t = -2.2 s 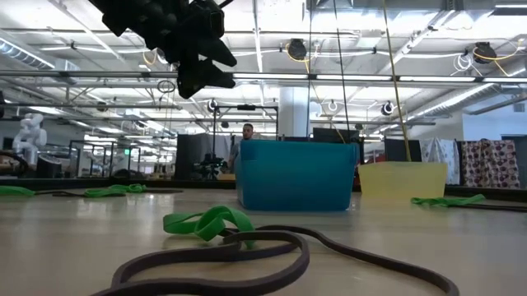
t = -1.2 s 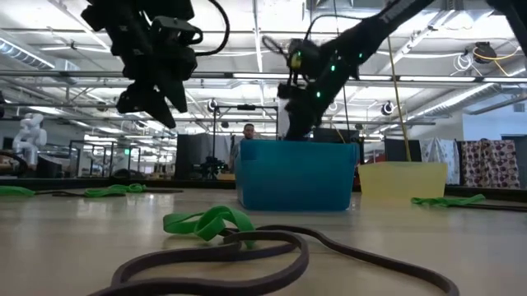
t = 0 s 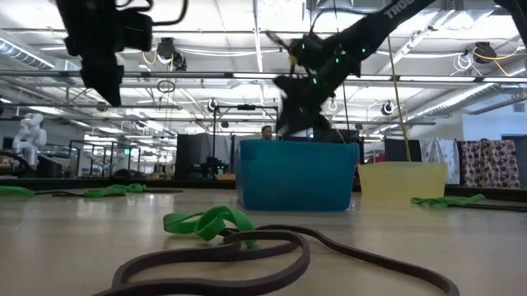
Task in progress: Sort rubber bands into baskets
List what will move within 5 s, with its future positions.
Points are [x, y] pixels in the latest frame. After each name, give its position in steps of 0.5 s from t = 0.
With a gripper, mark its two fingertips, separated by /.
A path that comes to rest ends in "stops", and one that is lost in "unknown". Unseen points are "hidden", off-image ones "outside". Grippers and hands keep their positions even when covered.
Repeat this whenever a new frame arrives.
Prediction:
dark purple rubber band: [276, 270] [276, 270] [276, 270] [276, 270] [276, 270] [272, 252] [253, 197] [259, 105] [283, 39] [291, 119] [294, 140]
green rubber band: [209, 224] [209, 224] [209, 224] [209, 224] [209, 224] [211, 222] [242, 219] [268, 218] stops
robot's left gripper: [118, 107]/[116, 93] [97, 126]/[93, 115] [134, 122]/[130, 107] [129, 130]/[125, 116] [115, 136]/[110, 123] [120, 136]/[115, 124] [125, 136]/[119, 125] [134, 132]/[129, 120] [138, 130]/[135, 118] [141, 132]/[146, 120] [146, 133]/[156, 123]
robot's right gripper: [274, 134]/[280, 139] [225, 49]/[225, 66] outside [282, 170]/[231, 163] outside/[277, 290] [297, 293]/[293, 291] outside outside [268, 14]/[268, 14] [287, 95]/[287, 95] [294, 137]/[294, 137]

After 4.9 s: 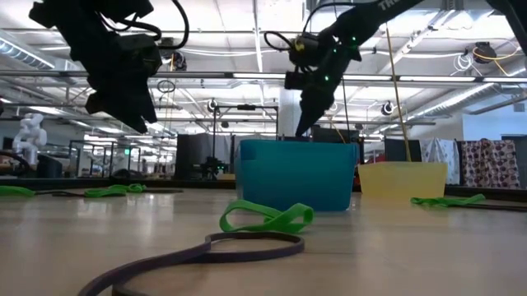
dark purple rubber band: [492, 207] [492, 207] [492, 207] [492, 207] [492, 207] [492, 207] [492, 200] [492, 180] [492, 161] [393, 78] [300, 97]
robot's left gripper: [146, 132]/[154, 123] [148, 134]/[158, 125] [146, 135]/[152, 127] [148, 132]/[149, 123] [175, 128]/[177, 118] [199, 129]/[204, 112] [208, 123]/[213, 105] [207, 124]/[214, 106] [207, 125]/[214, 108] [206, 126]/[213, 109] [127, 151]/[134, 139]
robot's right gripper: [297, 135]/[297, 135] [285, 131]/[285, 131] [283, 122]/[286, 124] [342, 106]/[346, 111] [438, 109]/[437, 116] [509, 175]/[510, 180] [500, 201]/[500, 203] [521, 226]/[521, 226] [489, 129]/[489, 129] [384, 25]/[384, 25] [304, 55]/[304, 55]

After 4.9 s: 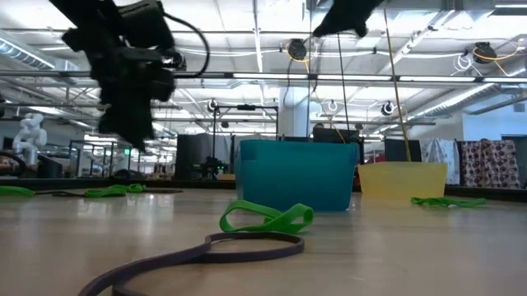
dark purple rubber band: [194, 262] [194, 262] [194, 262] [194, 262] [194, 262] [194, 262] [194, 262] [200, 255] [236, 202] [285, 109] [287, 121]
dark purple rubber band: [301, 87] [293, 138] hidden hidden hidden hidden hidden hidden hidden hidden hidden
robot's left gripper: [145, 152]/[153, 139] [73, 141]/[83, 133] [78, 135]/[90, 126] [77, 134]/[85, 126] [78, 132]/[82, 124] [102, 123]/[100, 114] [102, 125]/[99, 117] [100, 127]/[96, 119] [100, 127]/[96, 118] [110, 121]/[107, 111] [107, 121]/[106, 109]
robot's right gripper: [314, 36]/[314, 36] [293, 124]/[293, 124] [289, 146]/[290, 146] [265, 109]/[270, 115] [238, 9]/[231, 26] outside [132, 240]/[104, 218] [172, 266]/[167, 258] [276, 131]/[276, 131] [267, 15]/[267, 15] [271, 71]/[271, 71]

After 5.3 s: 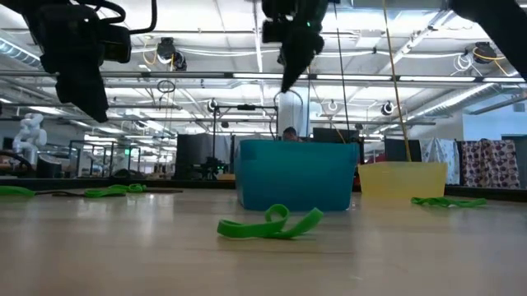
dark purple rubber band: [76, 194] [76, 194] [76, 194] [76, 194] [76, 194] [76, 194] [76, 194] [76, 194] [76, 194] [76, 194] [80, 181]
robot's left gripper: [104, 122]/[105, 110] [142, 89]/[149, 76] [147, 79]/[157, 68] [140, 87]/[148, 81] [134, 90]/[137, 85] [113, 102]/[116, 93] [101, 100]/[106, 90] [95, 100]/[100, 90] stops
robot's right gripper: [283, 93]/[283, 93] [296, 140]/[296, 140] [294, 152]/[294, 152] [292, 152]/[294, 152] [248, 124]/[253, 130] [160, 76]/[165, 84] [94, 130]/[102, 135] [99, 165]/[105, 167] [101, 195]/[107, 193] [107, 193]/[115, 193] [120, 202]/[121, 202]

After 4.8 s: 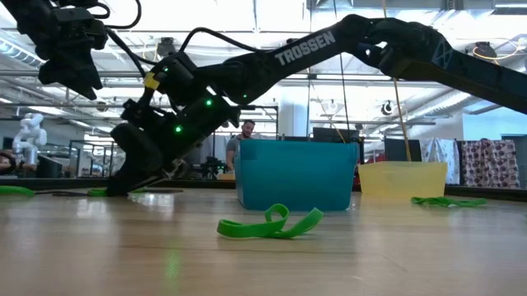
dark purple rubber band: [76, 194] [89, 156] [117, 105] [199, 106] [272, 140] hidden hidden hidden hidden hidden hidden
green rubber band: [107, 192] [98, 190] [91, 191] stops
robot's left gripper: [94, 100]/[100, 90] [96, 100]/[102, 91] [100, 99]/[106, 90] [101, 99]/[107, 90] [100, 99]/[107, 90] [100, 99]/[107, 90] [100, 99]/[107, 91] [100, 99]/[107, 91] [100, 99]/[107, 91] [91, 103]/[98, 96] [84, 113]/[90, 106]
robot's right gripper: [114, 199]/[119, 198] [109, 143]/[109, 144] [121, 48]/[121, 48] [215, 79]/[215, 79] [277, 136]/[277, 136] [284, 137]/[284, 137] [277, 137]/[277, 137] [278, 137]/[280, 138] [196, 101]/[202, 106] [138, 149]/[145, 151] [156, 195]/[164, 195]

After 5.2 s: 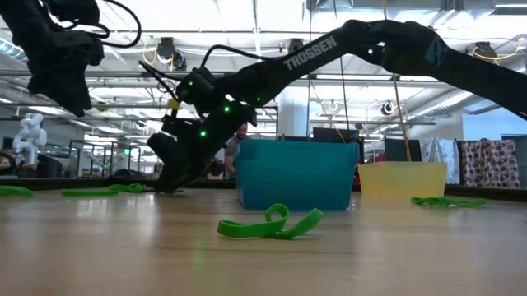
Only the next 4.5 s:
dark purple rubber band: [160, 191] [169, 174] [206, 138] [240, 122] hidden hidden hidden hidden hidden hidden
green rubber band: [133, 188] [142, 186] [164, 185] [179, 189] stops
robot's left gripper: [82, 117]/[88, 110] [101, 115]/[108, 105] [104, 124]/[111, 114] [115, 118]/[122, 106] [120, 114]/[128, 102] [120, 114]/[128, 102] [121, 114]/[128, 101] [139, 92]/[142, 71] [145, 93]/[150, 67] [83, 36]/outside
robot's right gripper: [165, 202]/[172, 201] [169, 190]/[169, 190] [197, 95]/[197, 95] [262, 98]/[262, 98] [283, 136]/[283, 136] [295, 161]/[296, 161] [287, 130]/[292, 133] [242, 67]/[245, 75] [216, 24]/[217, 37] outside

